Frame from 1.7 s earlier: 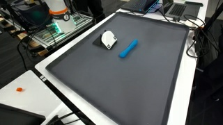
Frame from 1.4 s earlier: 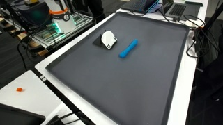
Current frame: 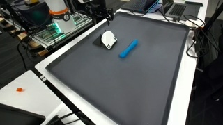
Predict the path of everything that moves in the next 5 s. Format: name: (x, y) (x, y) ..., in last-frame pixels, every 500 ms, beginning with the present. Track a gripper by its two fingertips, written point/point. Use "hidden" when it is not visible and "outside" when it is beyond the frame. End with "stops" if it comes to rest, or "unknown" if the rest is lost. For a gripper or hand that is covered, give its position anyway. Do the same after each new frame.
white dough scraper: (109, 40) (109, 40) (109, 40) (109, 40) (110, 39) (111, 38) (112, 37) (119, 31) (128, 24) (133, 27) (138, 32)
gripper: (95, 23)/(108, 25) (98, 28)/(110, 31) (101, 33)/(113, 36) (103, 35)/(114, 37) (107, 37)/(111, 38) (110, 38)/(111, 38) (111, 36)/(112, 36) (117, 27)/(118, 27) (126, 21)/(128, 21) (134, 26)/(135, 26) (135, 30)/(136, 30)

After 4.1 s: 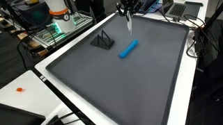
white dough scraper: (129, 23) (134, 27) (137, 32) (136, 34) (136, 34) (137, 35) (138, 36) (139, 38) (138, 39) (138, 40) (136, 40)
gripper: (127, 22)/(129, 21) (134, 27)/(135, 26) (135, 31)/(136, 30) (134, 33)/(135, 33) (134, 33)/(135, 33) (135, 34)/(136, 34) (136, 36)/(137, 36) (137, 38)/(137, 37) (136, 39)/(137, 38) (136, 40)/(136, 39) (135, 40)/(135, 39)

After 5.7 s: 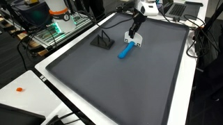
white dough scraper: (133, 39) (132, 38) (133, 35) (134, 34) (133, 35) (133, 37) (132, 40) (131, 40) stops
gripper: (131, 39)/(132, 38) (130, 38)/(130, 37) (131, 34)/(131, 34) (132, 32)/(133, 31) (131, 34)/(132, 33) (130, 37)/(131, 36) (130, 39)/(130, 39) (129, 40)/(130, 40) stops

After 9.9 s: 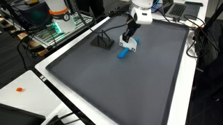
white dough scraper: (128, 43) (129, 43) (129, 43) (129, 44) (127, 46) (126, 47) (126, 48) (126, 48) (126, 47) (126, 46) (126, 43)
gripper: (126, 43)/(126, 42) (127, 42)/(127, 42) (127, 42)/(128, 41) (126, 44)/(127, 43) (124, 46)/(125, 45) (124, 47)/(125, 46) (123, 48)/(124, 47) (123, 47)/(124, 47) (123, 47)/(124, 46) (123, 46)/(124, 46) (124, 43)/(125, 42)

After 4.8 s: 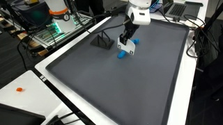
white dough scraper: (126, 46) (125, 39) (120, 32) (113, 31) (111, 34) (109, 37) (109, 38) stops
gripper: (124, 45)/(124, 45) (123, 38)/(124, 37) (118, 30)/(120, 30) (111, 29)/(113, 29) (110, 31)/(111, 31) (110, 34)/(111, 34) (109, 36)/(110, 36) (109, 37)/(110, 37) (109, 37)/(111, 38) (109, 37)/(111, 38) (105, 36)/(114, 37)

